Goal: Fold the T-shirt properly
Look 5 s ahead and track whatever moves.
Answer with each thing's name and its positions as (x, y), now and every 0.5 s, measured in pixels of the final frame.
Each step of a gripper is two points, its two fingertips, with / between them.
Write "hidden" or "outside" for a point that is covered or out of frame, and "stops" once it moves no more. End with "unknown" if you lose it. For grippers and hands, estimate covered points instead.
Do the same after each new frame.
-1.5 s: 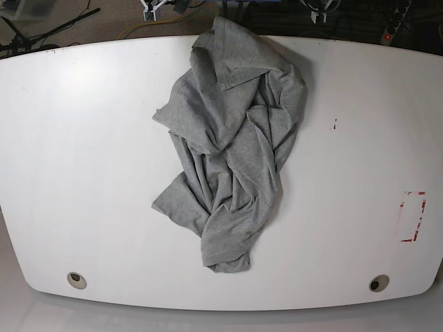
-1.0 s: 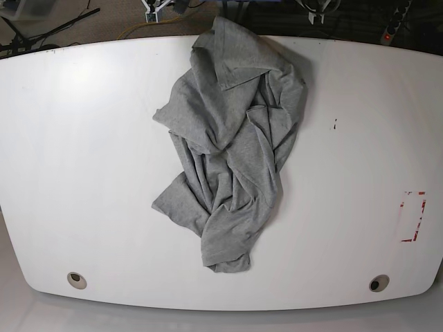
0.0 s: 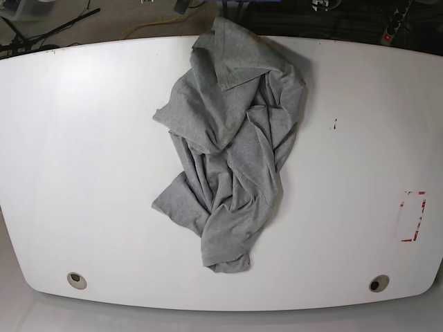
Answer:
robot's left gripper: outside outside outside (373, 15)/(344, 10) (387, 37)/(358, 32) (387, 54)/(358, 50) (371, 66)/(341, 61) (323, 76)/(290, 63) (286, 84)/(252, 67) (282, 79)/(254, 64) (293, 71)/(281, 64)
robot's right gripper: outside outside outside outside (158, 22)/(150, 24) (162, 59)/(153, 60) (158, 105)/(150, 107) (158, 138)/(143, 142) (161, 135)/(139, 141) (157, 133)/(134, 139) (156, 133)/(134, 138)

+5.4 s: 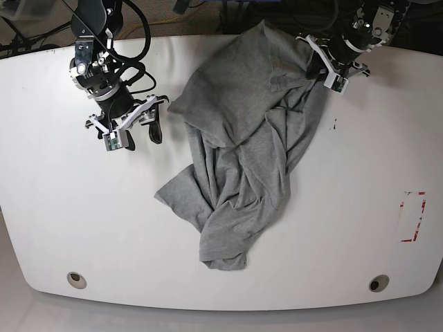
grey T-shirt: (244, 139) (252, 137) (261, 135) (263, 135) (262, 138) (269, 181) (278, 233) (274, 264) (260, 247) (254, 205) (250, 170)
robot's left gripper: (313, 79)/(311, 78) (342, 92)/(340, 91) (346, 90)/(343, 89) (345, 88)/(343, 87) (345, 93)/(343, 92) (369, 151)/(366, 151) (398, 235)/(396, 234) (429, 290)/(427, 290) (413, 253)/(411, 252) (400, 185)/(398, 184) (394, 126)/(392, 125)
robot's right gripper: (156, 142)/(133, 147) (158, 171)/(137, 174) (183, 192)/(164, 196) (196, 190)/(178, 193) (174, 198)/(174, 198) (134, 247)/(133, 247) (94, 310)/(93, 310) outside (61, 308)/(60, 309) (66, 233)/(66, 233) (74, 165)/(73, 166)

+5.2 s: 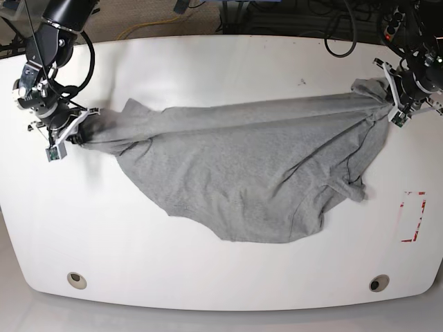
grey T-shirt: (248, 156) (251, 150) (253, 144) (255, 141) (255, 141) (255, 141) (249, 143) (223, 161) (215, 210) (247, 260) (248, 234)
robot's left gripper: (392, 110)/(390, 109) (391, 102)/(389, 100) (392, 98)/(390, 96) (392, 97)/(390, 96) (392, 98)/(390, 97) (392, 98)/(390, 97) (392, 101)/(390, 100) (383, 137)/(381, 136) (383, 224)/(381, 222) (416, 295)/(414, 294) (404, 261)/(401, 259)
robot's right gripper: (78, 146)/(77, 146) (86, 121)/(85, 121) (87, 114)/(60, 115) (137, 157)/(110, 164) (167, 183)/(143, 190) (189, 187)/(167, 193) (180, 187)/(179, 187) (133, 208)/(132, 209) (94, 267)/(93, 267) (63, 328)/(62, 328) (65, 270)/(63, 271)

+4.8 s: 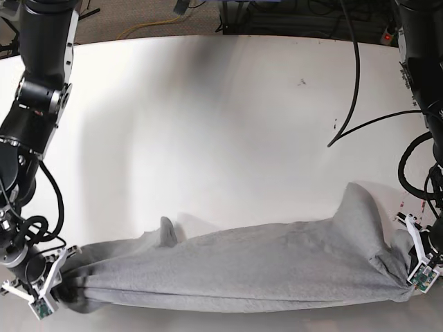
grey T-shirt: (256, 264) (235, 189) (245, 159) (250, 139) (252, 133) (260, 136) (267, 136) stops
robot's left gripper: (417, 292)/(415, 290) (387, 203)/(385, 201) (378, 131)/(376, 129) (382, 109)/(380, 107) (376, 104)/(374, 102) (375, 101)/(374, 99) stops
robot's right gripper: (63, 310)/(62, 311) (75, 209)/(74, 210) (88, 140)/(87, 140) (99, 109)/(97, 109) (107, 94)/(87, 98) (109, 138)/(85, 144) (131, 161)/(107, 170) (170, 171)/(144, 185) (205, 182)/(184, 197) (214, 182)/(195, 194) (226, 180)/(216, 186)

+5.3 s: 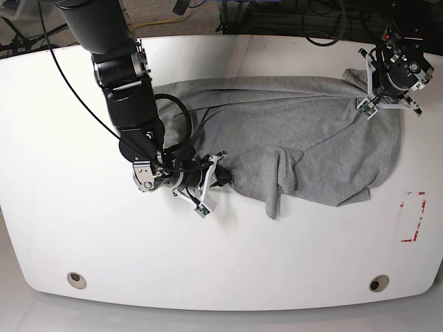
grey T-shirt: (267, 136) (267, 136) (236, 158) (212, 202) (220, 263) (266, 266) (298, 233) (310, 217) (319, 201) (320, 199) (321, 198)
robot's left gripper: (377, 98)/(375, 97) (371, 97)/(370, 95) (370, 122)/(368, 120) (359, 215)/(357, 213) (376, 314)/(374, 312) (391, 326)/(389, 324) (364, 221)/(362, 219) (376, 144)/(375, 142) (370, 114)/(369, 112) (371, 138)/(352, 113) (333, 189)/(309, 167)
robot's right gripper: (228, 179)/(224, 181) (221, 185)/(220, 186) (177, 216)/(177, 217) (132, 287)/(131, 287) outside outside (79, 245)/(79, 246) (118, 207)/(106, 211) (164, 200)/(138, 207) stops

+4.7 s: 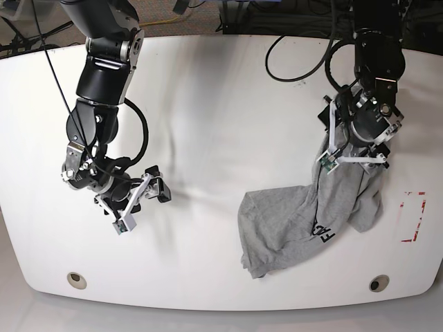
grey T-shirt: (321, 198) (321, 198) (321, 198) (321, 197) (311, 179) (278, 148) (262, 142) (251, 141) (248, 140) stops
robot's left gripper: (352, 158)/(331, 135) (325, 201)/(302, 181) (319, 200)/(298, 182) (313, 194)/(308, 190) (277, 184)/(276, 182) (216, 133)/(216, 130) (201, 120)/(199, 103) (241, 163)/(227, 135) (319, 179)/(298, 161) (352, 168)/(329, 154) (352, 157)/(330, 143)
robot's right gripper: (166, 200)/(140, 207) (167, 200)/(141, 207) (166, 200)/(140, 207) (166, 200)/(140, 207) (164, 195)/(138, 202) (135, 184)/(108, 190) (126, 173)/(99, 176) (130, 191)/(103, 195) (167, 196)/(141, 202) (169, 192)/(145, 196) (173, 194)/(160, 198)

